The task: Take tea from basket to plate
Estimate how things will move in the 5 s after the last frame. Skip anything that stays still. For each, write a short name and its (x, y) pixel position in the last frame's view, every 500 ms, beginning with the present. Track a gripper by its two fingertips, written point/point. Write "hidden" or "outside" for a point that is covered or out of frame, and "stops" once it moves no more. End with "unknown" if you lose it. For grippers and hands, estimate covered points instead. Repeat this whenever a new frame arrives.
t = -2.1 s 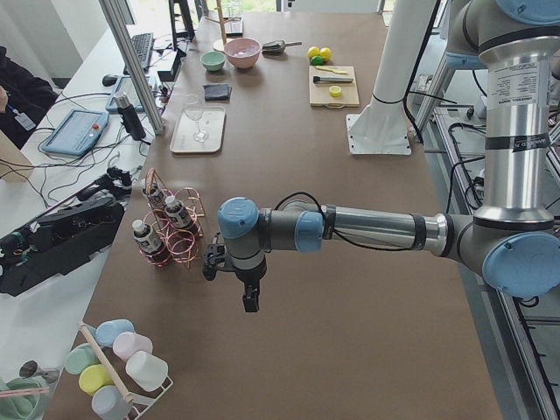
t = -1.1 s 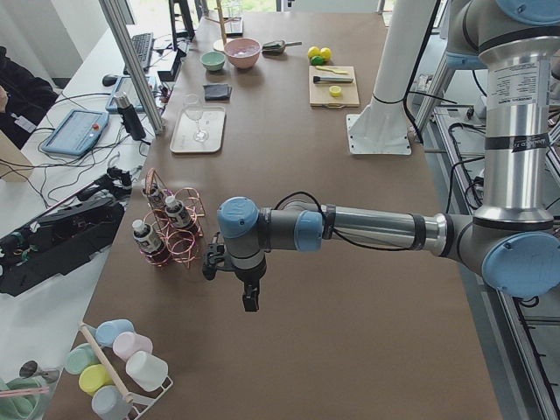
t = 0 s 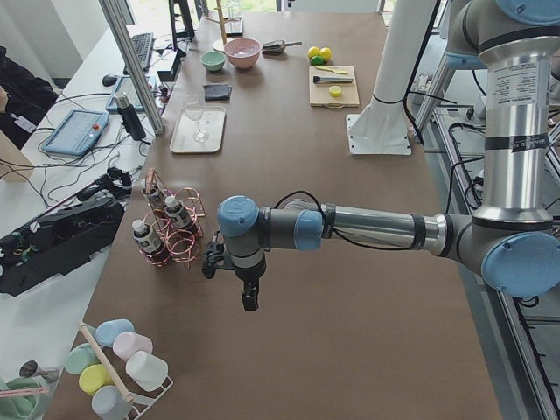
robot's left gripper: (254, 307)/(258, 277) (255, 308)/(258, 278) (255, 309)/(258, 278) (254, 308)/(257, 277) (251, 306)/(256, 276) (250, 306)/(256, 276) (241, 303)/(254, 274) (210, 276)/(234, 255) (156, 223)/(190, 212) (130, 187)/(165, 182) (129, 174)/(162, 170)

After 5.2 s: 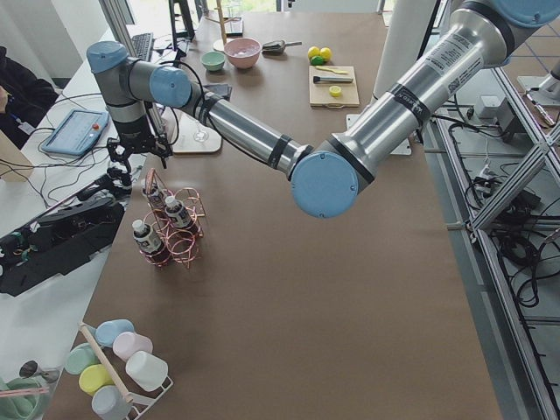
copper wire basket: (173, 224) (173, 224) (173, 224) (173, 224) (175, 221) (181, 210) (187, 199) (210, 182) (236, 164) (256, 143) (272, 126)
tea bottle: (157, 200) (157, 200) (157, 200) (157, 201) (159, 198) (165, 186) (171, 173) (192, 158) (215, 143) (238, 125) (257, 110)
tea bottle: (150, 241) (150, 241) (150, 241) (150, 242) (152, 240) (157, 229) (162, 219) (189, 201) (219, 182) (241, 160) (259, 141)
tea bottle: (181, 218) (181, 218) (181, 218) (181, 218) (183, 216) (190, 205) (198, 195) (220, 178) (245, 159) (265, 140) (281, 124)
robot's left gripper: (132, 172)/(164, 169) (131, 177)/(162, 174) (131, 182)/(160, 180) (137, 184)/(159, 183) (145, 189)/(153, 189) (142, 178)/(150, 177) (158, 151)/(167, 152) (196, 124)/(205, 124) (226, 108)/(234, 108) (243, 101)/(249, 101) (267, 80)/(273, 80)
robot's right gripper: (289, 6)/outside (289, 6)/outside (289, 6)/outside (289, 6)/outside (289, 6)/outside (290, 6)/(293, 0) (289, 6)/(293, 0) (286, 4)/outside (274, 6)/(277, 0) (257, 18)/(264, 12) (247, 23)/(256, 19)

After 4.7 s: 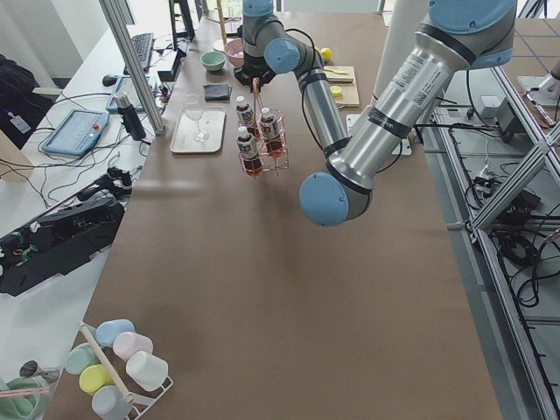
copper wire basket: (263, 136) (278, 121) (291, 109) stops
tea bottle: (247, 118) (262, 105) (276, 95) (279, 97) (281, 99) (283, 100) (283, 100) (281, 95) (271, 85) (253, 73) (233, 79)
tea bottle: (248, 151) (265, 136) (279, 123) stops
tea bottle: (271, 133) (286, 119) (299, 106) (301, 108) (303, 109) (304, 110) (304, 110) (304, 110) (303, 110) stops
robot's left gripper: (251, 93)/(257, 93) (273, 75)/(278, 75) (283, 67)/(289, 67) (284, 69)/(290, 69) (281, 74)/(286, 74) stops
robot's right gripper: (252, 20)/(260, 15) (247, 30)/(255, 25) (244, 54)/(253, 48) (248, 60)/(259, 55) (259, 73)/(270, 67) (268, 83)/(278, 76) (273, 88)/(281, 82) (275, 85)/(279, 82) (272, 69)/(277, 66) (248, 49)/(254, 48) (215, 56)/(220, 54)

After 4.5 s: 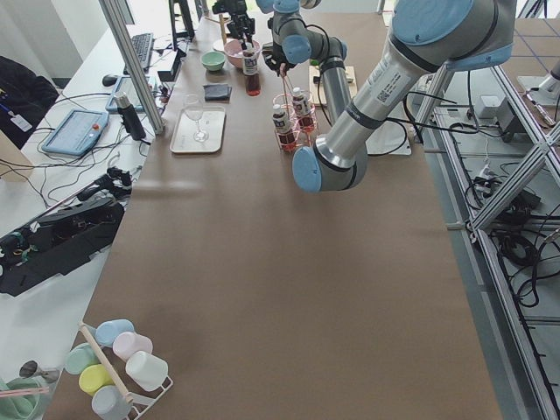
copper wire basket: (294, 113) (291, 111) (288, 110) (282, 105) (268, 116) (252, 132) (236, 147) (222, 157) (208, 167) (194, 176) (191, 184)
tea bottle: (251, 72) (231, 80) (212, 88) (206, 93) (206, 96) (207, 98) stops
tea bottle: (283, 127) (281, 126) (278, 124) (273, 120) (258, 133) (240, 150) (222, 168) (206, 178) (190, 187) (174, 196) (169, 204)
tea bottle: (303, 110) (299, 108) (295, 106) (290, 102) (276, 113) (261, 128) (246, 143) (232, 154) (218, 163) (204, 173) (200, 181)
robot's left gripper: (278, 76)/(283, 76) (278, 76)/(283, 76) (279, 72)/(284, 72) (280, 67)/(286, 66) (270, 65)/(276, 64) (251, 81)/(257, 80) (224, 108)/(231, 107) (209, 125)/(216, 125) (187, 135)/(194, 136) (168, 141)/(175, 142) (163, 137)/(170, 138)
robot's right gripper: (245, 49)/(250, 47) (213, 57)/(218, 55) (204, 70)/(208, 67) (200, 74)/(203, 72) (198, 79)/(201, 76) (198, 82)/(202, 76) (207, 70)/(211, 62) (232, 52)/(234, 44) (267, 23)/(266, 14) (292, 3)/outside outside

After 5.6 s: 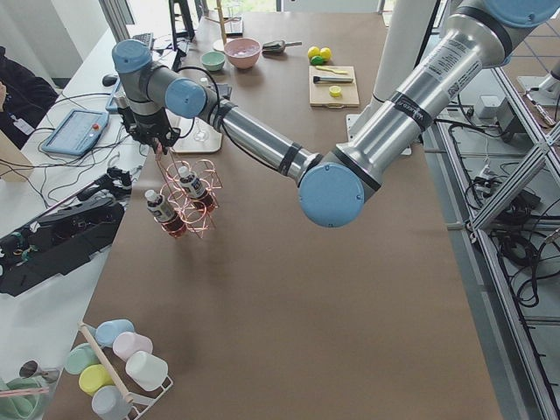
copper wire basket: (188, 193) (180, 196) stops
tea bottle: (196, 190) (189, 191) stops
robot's left gripper: (158, 152)/(166, 153) (153, 167)/(160, 167) (146, 167)/(153, 167) (136, 161)/(153, 162) (128, 157)/(159, 157) (131, 167)/(159, 156) (146, 202)/(161, 179) (170, 245)/(181, 219) (208, 271)/(217, 243) (237, 276)/(245, 247) (248, 302)/(251, 271)

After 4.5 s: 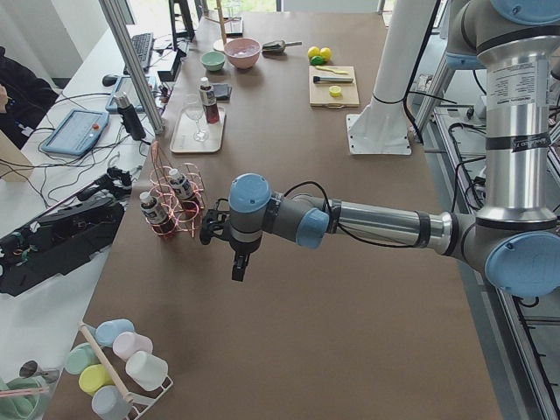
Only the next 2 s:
robot's left gripper: (238, 277)/(246, 248) (249, 305)/(252, 274) (256, 316)/(253, 282) stops

